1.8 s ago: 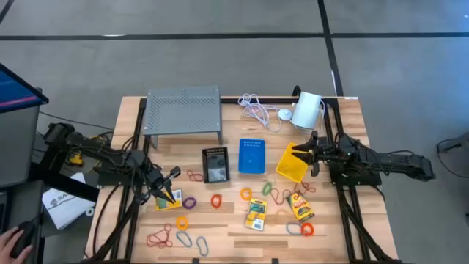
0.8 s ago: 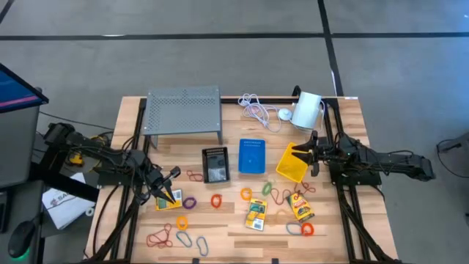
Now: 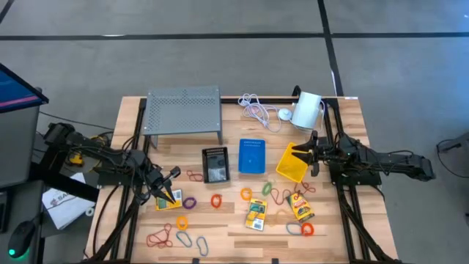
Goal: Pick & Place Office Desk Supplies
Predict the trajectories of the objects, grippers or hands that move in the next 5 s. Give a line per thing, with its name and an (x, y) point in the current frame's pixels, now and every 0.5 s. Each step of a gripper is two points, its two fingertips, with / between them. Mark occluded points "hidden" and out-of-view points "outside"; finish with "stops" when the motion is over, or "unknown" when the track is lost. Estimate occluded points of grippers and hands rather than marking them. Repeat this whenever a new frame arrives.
robot's left gripper: (175, 203)/(174, 204) (175, 203)/(174, 204) (175, 203)/(174, 204) (175, 203)/(174, 203) (173, 200)/(172, 201) (188, 180)/(188, 181) (192, 166)/(192, 167) (196, 160)/(196, 161) stops
robot's right gripper: (291, 153)/(291, 148) (291, 153)/(291, 148) (291, 153)/(291, 148) (291, 153)/(291, 148) (291, 153)/(291, 148) (291, 153)/(291, 149) (299, 154)/(299, 149) (284, 176)/(283, 170) (274, 183)/(274, 177) (269, 185)/(269, 180) (272, 192)/(272, 184)

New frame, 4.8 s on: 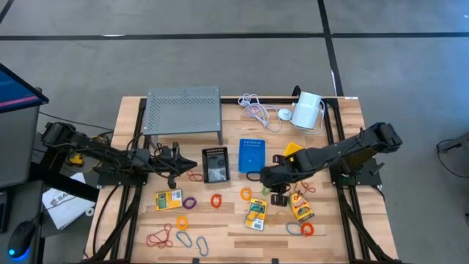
green hair tie: (267, 188) hidden hidden hidden hidden hidden hidden hidden hidden hidden (289, 167)
robot's right gripper: (271, 187)/(271, 184) (272, 198)/(272, 187) (268, 197)/(268, 191) (264, 198)/(263, 190) (266, 198)/(265, 190) (267, 193)/(267, 192) (269, 191)/(269, 191) (267, 175)/(267, 175) (288, 161)/(288, 161) (290, 165)/(291, 163) (288, 167)/(293, 161)

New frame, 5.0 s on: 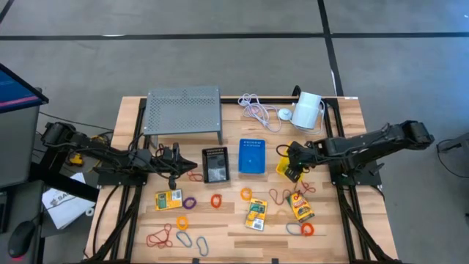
robot's left gripper: (198, 165)/(198, 166) (198, 165)/(198, 166) (198, 164)/(198, 166) (199, 164)/(199, 170) (206, 168)/(205, 174) (206, 168)/(206, 175) (206, 168)/(206, 175) (206, 168)/(206, 175) (206, 168)/(206, 174) (206, 166)/(206, 172) (220, 168)/(220, 176)
robot's right gripper: (288, 167)/(293, 161) (288, 164)/(291, 159) (290, 178)/(291, 174) (294, 190)/(295, 187) (312, 193)/(314, 189) (309, 192)/(315, 183) (309, 192)/(314, 184) (306, 192)/(311, 185) (309, 189)/(309, 188) (310, 188)/(310, 188) (303, 187)/(303, 187)

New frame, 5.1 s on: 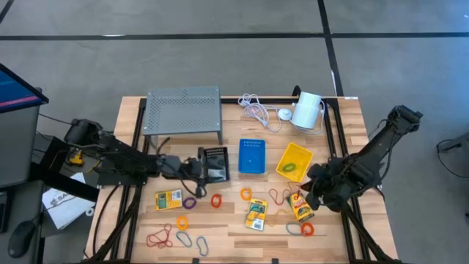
red rubber band: (295, 188) (279, 182) (260, 178) (248, 178) (248, 177) (247, 176) (249, 171) (252, 165) (255, 159) stops
robot's left gripper: (225, 170)/(224, 177) (244, 169)/(245, 179) (250, 170)/(251, 182) (251, 174)/(251, 184) (251, 178)/(251, 178) (251, 174)/(251, 174) (244, 168)/(244, 168) (247, 152)/(247, 152) (253, 152)/(253, 152) (251, 155)/(251, 155) (250, 151)/(252, 159)
robot's right gripper: (301, 187)/(301, 187) (282, 182)/(282, 182) (263, 176)/(263, 176) (251, 176)/(251, 176) (252, 176)/(252, 176) (252, 179)/(253, 173) (254, 176)/(256, 166) (261, 172)/(262, 165) (263, 171)/(264, 165) (264, 171)/(265, 166) (267, 174)/(268, 169)

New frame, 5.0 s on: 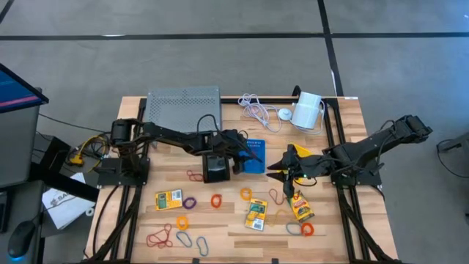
red rubber band: (280, 196) (280, 196) (280, 196) hidden hidden hidden hidden hidden hidden hidden (266, 177)
robot's left gripper: (250, 151)/(252, 159) (249, 147)/(251, 157) (225, 152)/(224, 163) (217, 152)/(216, 163) stops
robot's right gripper: (267, 174)/(268, 169) (270, 181)/(271, 175) (272, 188)/(273, 182) (273, 195)/(273, 189) (276, 201)/(278, 196) (278, 205)/(280, 198) (276, 206)/(278, 199) (278, 203)/(279, 199) (279, 201)/(279, 201) (275, 190)/(275, 190) (262, 169)/(262, 169)

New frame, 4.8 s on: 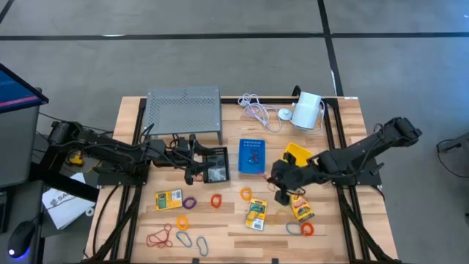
red rubber band: (269, 182) (261, 169) (252, 155) (253, 161) (253, 161) (253, 161) (253, 161) hidden hidden (253, 161) (253, 161)
robot's left gripper: (217, 152)/(216, 163) (217, 152)/(216, 163) (217, 152)/(216, 163) (217, 153)/(217, 164) (217, 153)/(217, 164) (217, 153)/(217, 164) (217, 153)/(217, 164) (217, 153)/(217, 164) (217, 153)/(217, 164) (217, 155)/(216, 166) (234, 177)/(232, 189)
robot's right gripper: (268, 180)/(268, 180) (258, 155)/(258, 155) (248, 150)/(248, 150) (250, 156)/(250, 156) (253, 155)/(253, 155) (253, 156)/(253, 155) (252, 159)/(255, 153) (255, 160)/(258, 151) (253, 172)/(255, 165) (277, 158)/(280, 151) (291, 167)/(290, 162)

